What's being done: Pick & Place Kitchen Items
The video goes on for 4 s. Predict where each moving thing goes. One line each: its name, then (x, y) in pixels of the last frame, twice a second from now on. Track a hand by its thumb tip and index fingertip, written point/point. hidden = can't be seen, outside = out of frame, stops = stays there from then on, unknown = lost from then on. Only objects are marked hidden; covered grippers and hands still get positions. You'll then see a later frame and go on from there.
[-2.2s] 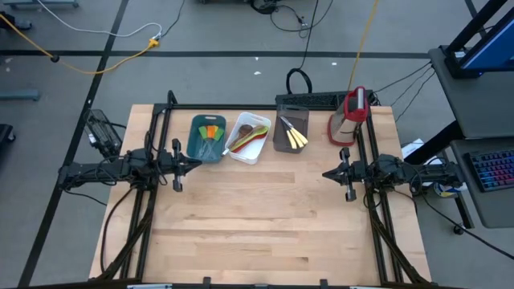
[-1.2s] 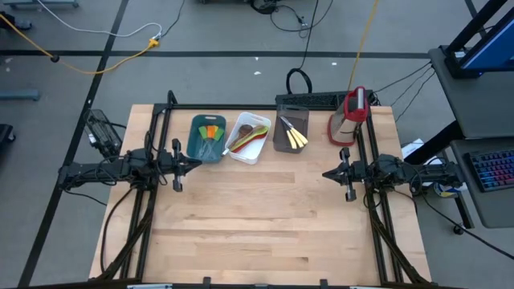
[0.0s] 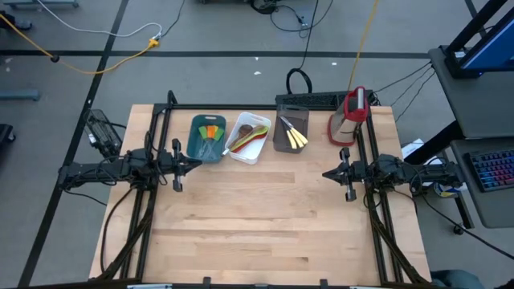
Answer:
human hand: outside outside (499, 264)/(489, 261) (495, 254)/(486, 251) (495, 251)/(487, 249) (499, 253)/(490, 250) (500, 254)/(491, 250) stops

